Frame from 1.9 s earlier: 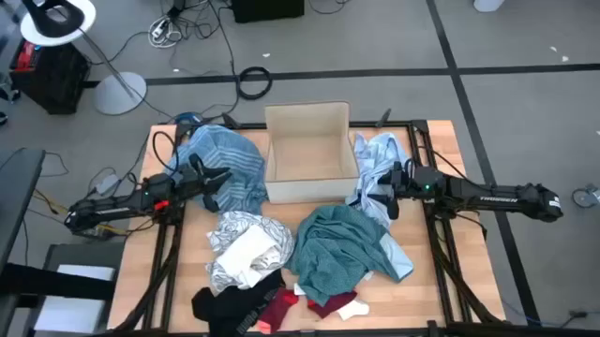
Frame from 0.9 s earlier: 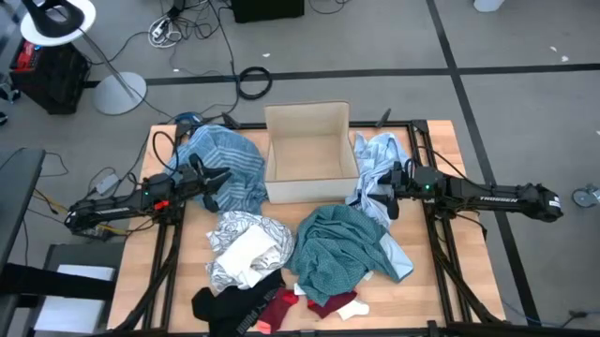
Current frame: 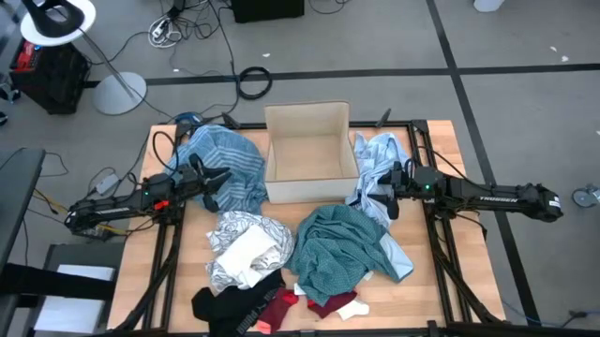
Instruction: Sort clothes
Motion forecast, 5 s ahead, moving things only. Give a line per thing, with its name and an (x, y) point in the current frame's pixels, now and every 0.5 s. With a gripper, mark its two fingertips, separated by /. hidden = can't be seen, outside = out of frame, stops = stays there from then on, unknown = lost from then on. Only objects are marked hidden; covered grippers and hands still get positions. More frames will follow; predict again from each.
blue striped shirt: (222, 169) (222, 169) (222, 169) (222, 169) (222, 169) (222, 169) (222, 169) (222, 169) (221, 171) (223, 168) (229, 152)
robot's left gripper: (230, 169)/(232, 174) (230, 169)/(232, 174) (229, 168)/(231, 172) (217, 157)/(219, 162) (193, 134)/(198, 140) (213, 142)/(222, 154) (211, 153)/(221, 161) (210, 156)/(220, 163) (215, 160)/(215, 160) (215, 136)/(215, 136) (236, 83)/(236, 84)

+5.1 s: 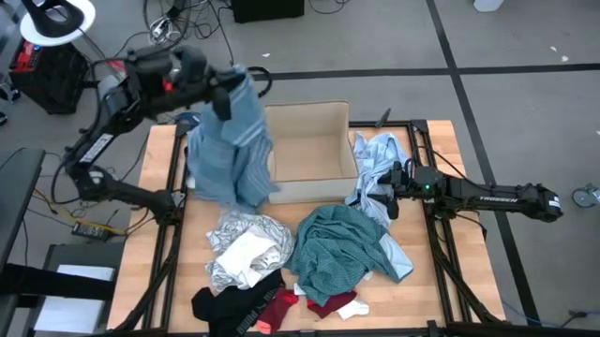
blue striped shirt: (230, 148) (251, 148) (272, 148) (284, 149) stops
robot's left gripper: (245, 72)/(245, 72) (294, 31)/(294, 31) (317, 103)/(317, 104) (310, 117)/(314, 124) (272, 106)/(277, 116) (236, 128)/(241, 135) (245, 149)/(250, 155) (264, 134)/(264, 134) (291, 98)/(291, 98) (298, 105)/(298, 105) (256, 113)/(256, 113)

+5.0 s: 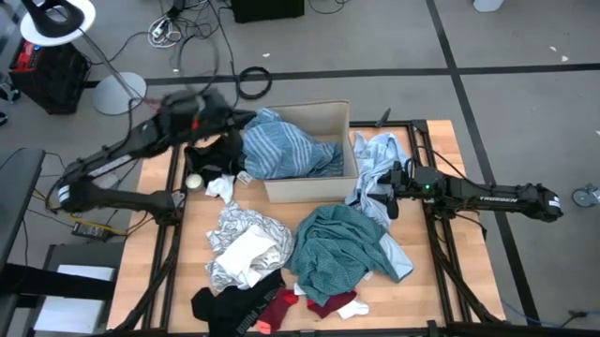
robot's left gripper: (256, 113)/(256, 113) (231, 140)/(232, 140) (227, 136)/(234, 143) (231, 150)/(238, 157) (235, 156)/(243, 162) (246, 152)/(253, 160) (266, 146)/(266, 147) (273, 114)/(273, 114) (313, 92)/(313, 92) (332, 81)/(332, 81) (311, 120)/(311, 120)

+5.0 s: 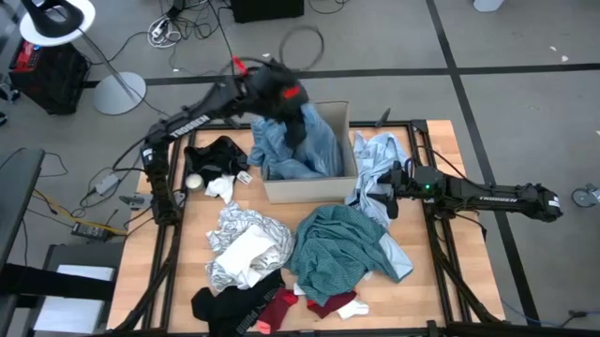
blue striped shirt: (295, 144) (296, 146) (297, 148) (297, 149) (297, 149) (300, 148) (303, 147) (306, 149) (308, 153) stops
robot's left gripper: (311, 120)/(311, 120) (310, 144)/(312, 150) (296, 124)/(299, 132) (256, 142)/(260, 148) (248, 152)/(252, 158) (266, 156)/(267, 157) (282, 126)/(282, 126) (329, 116)/(329, 116) (319, 135)/(319, 135) (311, 143)/(312, 146) (306, 134)/(308, 139)

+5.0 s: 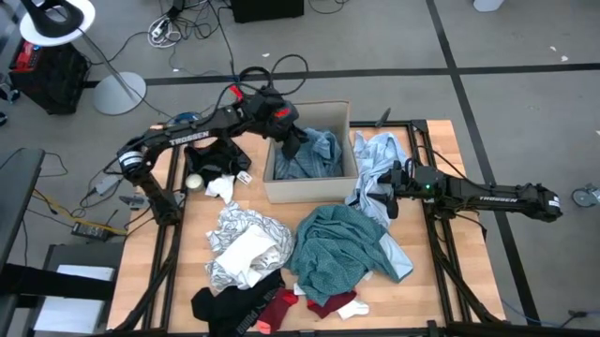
black garment with tag: (216, 158) (216, 158) (216, 158) (216, 158) (216, 158) (218, 159) (219, 157) (221, 155) (245, 139) (270, 116) (301, 103)
white sock: (220, 187) (220, 187) (220, 187) (220, 187) (220, 187) (221, 187) (222, 187) (223, 187) (232, 185) stops
robot's left gripper: (306, 134)/(308, 139) (270, 133)/(272, 140) (234, 146)/(238, 150) (233, 152)/(238, 155) (232, 158)/(237, 160) (228, 160)/(231, 162) (228, 161)/(228, 161) (230, 139)/(230, 139) (237, 101)/(237, 101) (277, 66)/(277, 66) (303, 38)/(303, 38)

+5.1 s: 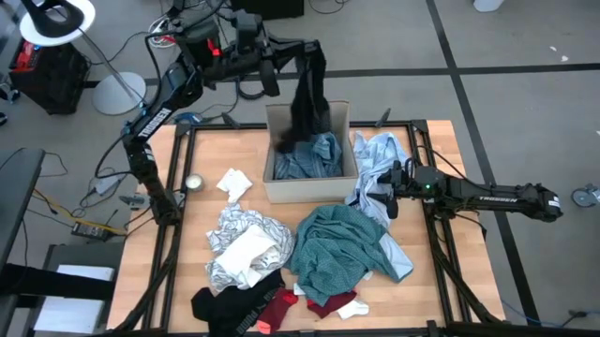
black garment with tag: (307, 101) (302, 139) (284, 155) (279, 156) stops
white sock: (234, 184) (234, 184) (234, 184) (234, 184) (234, 184) (234, 184) (235, 185) (235, 185) (236, 185) (235, 176) (233, 167)
robot's left gripper: (304, 43)/(304, 43) (304, 101)/(304, 101) (300, 141)/(301, 143) (298, 138)/(301, 143) (277, 114)/(281, 120) (274, 136)/(277, 142) (247, 127)/(252, 134) (224, 158)/(230, 163) (226, 174)/(233, 177) (234, 176)/(235, 176) (231, 136)/(231, 136)

